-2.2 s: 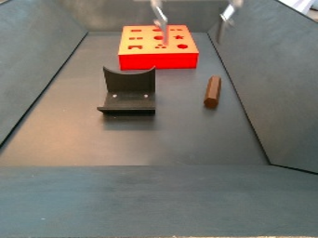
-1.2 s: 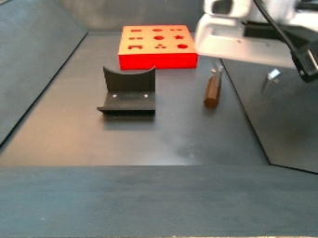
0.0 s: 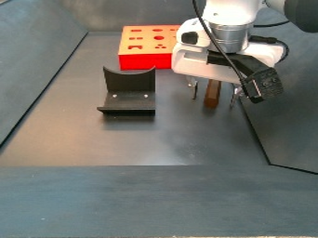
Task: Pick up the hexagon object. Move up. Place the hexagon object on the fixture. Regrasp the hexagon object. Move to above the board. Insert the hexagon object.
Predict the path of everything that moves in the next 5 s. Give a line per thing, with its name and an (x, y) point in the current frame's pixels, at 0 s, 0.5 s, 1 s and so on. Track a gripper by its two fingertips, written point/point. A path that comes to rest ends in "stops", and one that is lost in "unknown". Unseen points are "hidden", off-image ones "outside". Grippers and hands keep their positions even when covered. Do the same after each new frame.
brown hexagonal peg: (213, 92) (213, 91) (211, 89) (211, 84) (215, 70) (216, 55) (214, 40) (212, 26) (202, 20) (187, 20) (172, 20)
gripper: (196, 97)/(229, 103) (203, 97)/(218, 100) (202, 95)/(217, 98) (201, 92)/(216, 95) (205, 77)/(221, 80) (208, 60)/(225, 62) (213, 35)/(232, 37) (207, 27)/(227, 28) (191, 28)/(211, 28) (177, 28)/(197, 28) (161, 30)/(181, 31)

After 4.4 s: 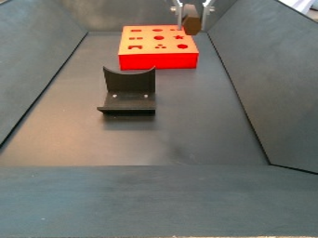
brown hexagonal peg: (190, 19) (175, 20) (158, 20) (140, 19) (129, 29) (129, 59) hidden hidden (127, 84) stops
gripper: (180, 28)/(200, 28) (165, 29)/(185, 30) (147, 31)/(168, 31) (129, 31)/(150, 30) (117, 36)/(138, 36) (121, 69)/(138, 68) (121, 94)/(137, 93) (110, 96)/(145, 96) (105, 76)/(144, 76) (101, 51)/(143, 49) (103, 11)/(145, 8)

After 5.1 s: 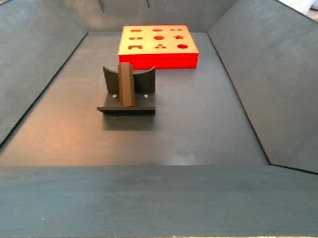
brown hexagonal peg: (127, 84) (127, 84) (127, 84) (127, 84) (127, 84) (127, 84) (127, 84) (127, 84) (127, 84) (127, 84) (128, 76)
gripper: (104, 8)/(146, 5) (105, 10)/(146, 5) (104, 11)/(146, 7) (105, 9)/(148, 7) (104, 7)/(149, 5) (104, 7)/(149, 3) (108, 25)/(151, 21) (112, 54)/(151, 51) (113, 73)/(150, 71) (113, 82)/(149, 78) (121, 71)/(137, 70)

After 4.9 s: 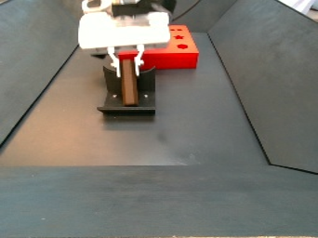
brown hexagonal peg: (129, 82) (124, 50) (120, 23) (114, 4) hidden hidden hidden hidden hidden (182, 0) (183, 3)
gripper: (122, 77)/(138, 75) (117, 48)/(134, 46) (111, 16)/(130, 14) outside outside outside outside outside outside outside outside

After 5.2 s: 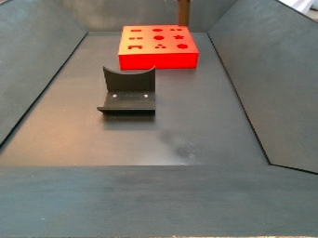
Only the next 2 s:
brown hexagonal peg: (184, 5) (184, 18) (183, 29) (180, 34) (178, 41)
gripper: outside (177, 12)/(191, 13) (177, 23)/(190, 23) (172, 30)/(184, 31) (172, 37)/(184, 38)

